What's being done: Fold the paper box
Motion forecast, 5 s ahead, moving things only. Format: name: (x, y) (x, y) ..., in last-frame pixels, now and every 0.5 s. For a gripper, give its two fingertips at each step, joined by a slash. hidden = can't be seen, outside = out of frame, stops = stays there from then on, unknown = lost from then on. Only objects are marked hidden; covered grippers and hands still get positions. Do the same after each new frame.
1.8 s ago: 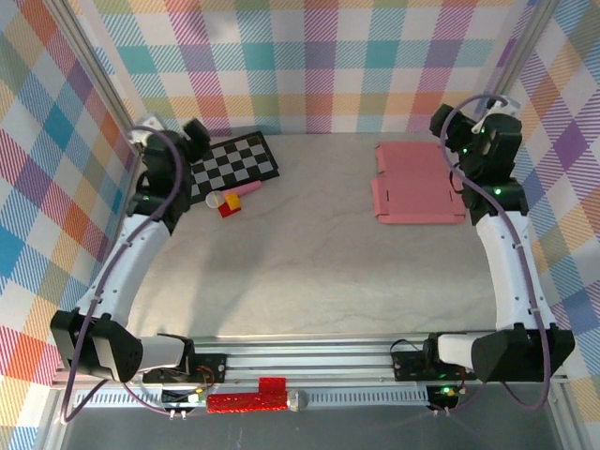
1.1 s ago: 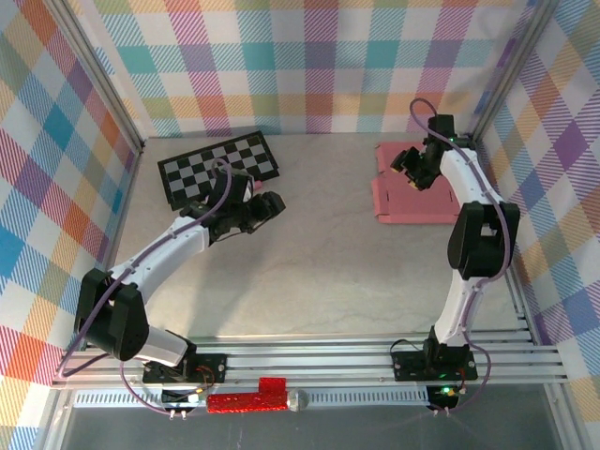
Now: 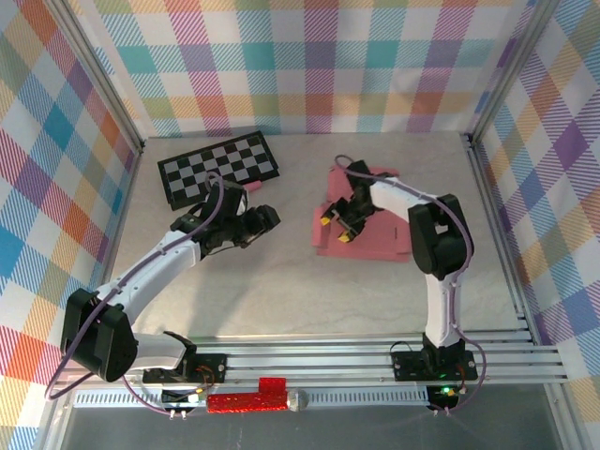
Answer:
pink paper box: (362, 214) (329, 234) (329, 234) (329, 233) (330, 231) (329, 228) (334, 223) (338, 217) (339, 210) (348, 194) (354, 187)
robot's left gripper: (260, 232)/(276, 221) (251, 261)/(263, 248) (278, 269)/(284, 258) (279, 272)/(282, 261) (281, 265)/(283, 256) (283, 259)/(283, 258) (289, 248)/(289, 248) (293, 242)/(293, 242) (294, 239)/(294, 239) (290, 238)/(297, 222) (284, 223)/(308, 230)
robot's right gripper: (325, 225)/(338, 237) (291, 239)/(306, 252) (323, 227)/(337, 240) (337, 231)/(350, 245) (338, 236)/(351, 250) (340, 242)/(352, 256) (332, 259)/(342, 277) (329, 245)/(335, 264) (336, 242)/(338, 246) (351, 209)/(351, 210) (362, 178)/(362, 178)

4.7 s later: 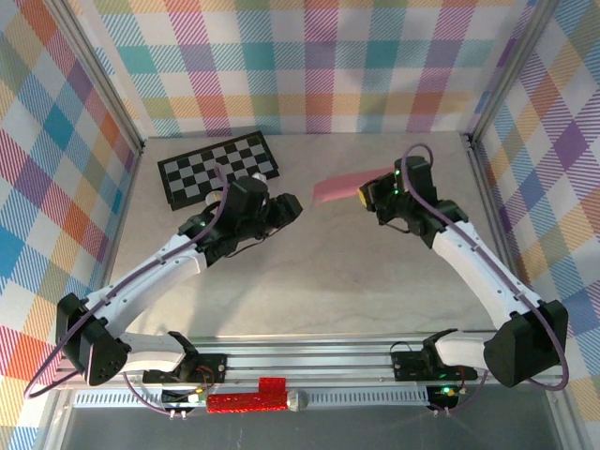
pink paper box: (354, 186) (354, 187) (353, 189) (355, 194) (355, 213) (349, 236) (349, 238) stops
robot's left gripper: (283, 218)/(298, 208) (290, 215)/(316, 228) (299, 195)/(318, 206) (317, 203)/(317, 203) (319, 222)/(319, 222) (299, 242)/(299, 242) (299, 244)/(299, 244) (299, 245)/(299, 245) (298, 244)/(298, 244) stops
robot's right gripper: (360, 192)/(360, 192) (362, 179)/(362, 179) (365, 184)/(365, 184) (364, 171)/(364, 171) (351, 169)/(351, 169) (329, 187)/(335, 198) (324, 194)/(331, 204) (328, 201)/(330, 204) (329, 205)/(329, 205) (328, 199)/(331, 202) (329, 199)/(330, 201)

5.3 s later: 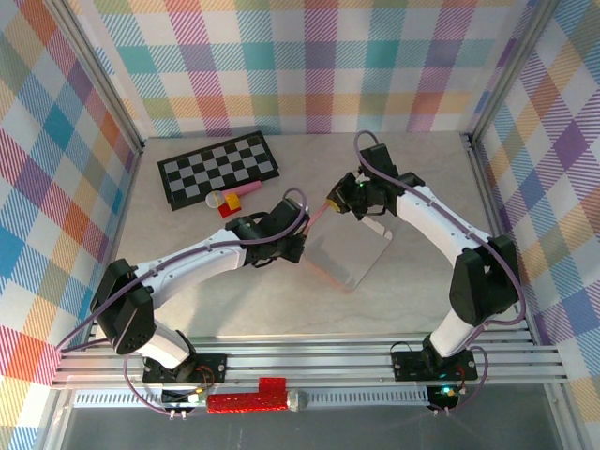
pink paper box: (346, 241) (342, 242) (339, 243) (336, 244) (336, 244) (336, 244) (333, 239) (324, 226) (319, 222) stops
robot's left gripper: (291, 242)/(294, 243) (246, 218)/(265, 215) (278, 211)/(289, 201) (292, 210)/(301, 200) (289, 199)/(299, 189) (291, 210)/(301, 201) (292, 212)/(303, 203) (224, 214)/(236, 204) (239, 235)/(244, 233) (252, 238)/(258, 237) (267, 234)/(273, 236)
robot's right gripper: (329, 201)/(330, 201) (326, 197)/(326, 197) (327, 196)/(327, 196) (326, 195)/(326, 195) (325, 195)/(325, 196) (325, 195)/(325, 196) (324, 196)/(324, 196) (308, 185)/(308, 186) (300, 193)/(300, 193) stops

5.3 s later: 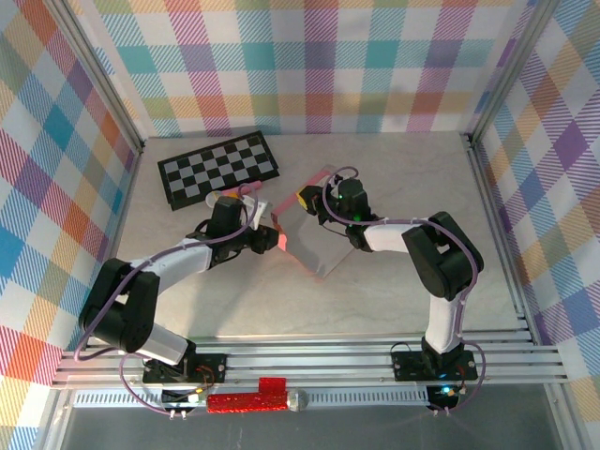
robot's left gripper: (273, 233)/(279, 235) (275, 235)/(283, 238) (276, 229)/(281, 231) (272, 224)/(275, 225) (271, 215)/(276, 216) (274, 201)/(279, 202) (278, 209)/(284, 211) (278, 223)/(284, 225) stops
robot's right gripper: (297, 193)/(297, 194) (297, 193)/(297, 194) (298, 191)/(298, 192) (298, 188)/(298, 188) (301, 181)/(301, 181) (306, 166)/(306, 167) (306, 172)/(306, 172) (301, 187)/(302, 187) (298, 187)/(298, 187) stops

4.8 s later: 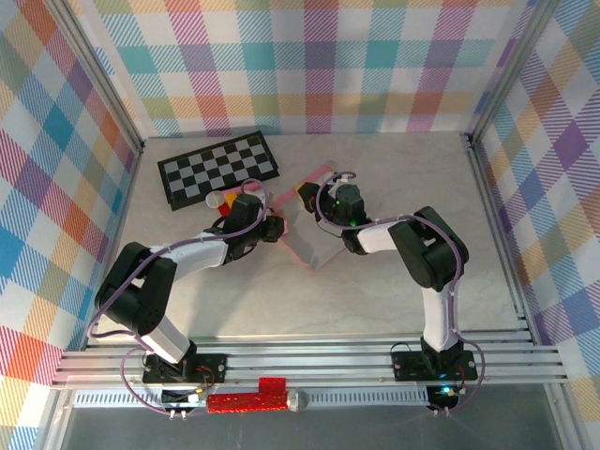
pink paper box: (318, 215) (318, 215) (319, 214) (318, 216) (314, 223) (311, 230) (308, 235) (310, 233) (312, 225) stops
robot's left gripper: (274, 223)/(281, 224) (277, 222)/(282, 222) (279, 220)/(280, 220) (278, 218)/(278, 218) (264, 211)/(264, 211) (264, 215)/(264, 215) (265, 218)/(265, 218) (265, 217)/(265, 217) (266, 209)/(266, 209) stops
robot's right gripper: (296, 188)/(296, 188) (297, 188)/(297, 188) (298, 186)/(298, 186) (298, 185)/(299, 189) (316, 154)/(329, 176) (326, 160)/(342, 176) (321, 175)/(338, 189) (328, 181)/(345, 194) (341, 211)/(351, 218) (345, 199)/(355, 207) (345, 200)/(357, 213)

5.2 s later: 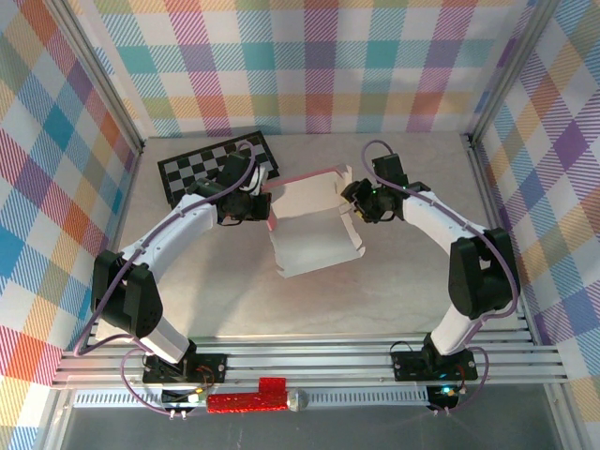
pink paper box: (312, 221) (314, 218) (314, 219) (309, 215) (311, 207) stops
robot's right gripper: (345, 198)/(355, 210) (343, 192)/(348, 201) (339, 196)/(341, 201) (335, 173)/(343, 183) (382, 145)/(385, 149) (357, 159)/(359, 161) (350, 166)/(352, 167) (360, 157)/(363, 158) (349, 161)/(352, 162) (341, 167)/(344, 168) (337, 170)/(342, 169)

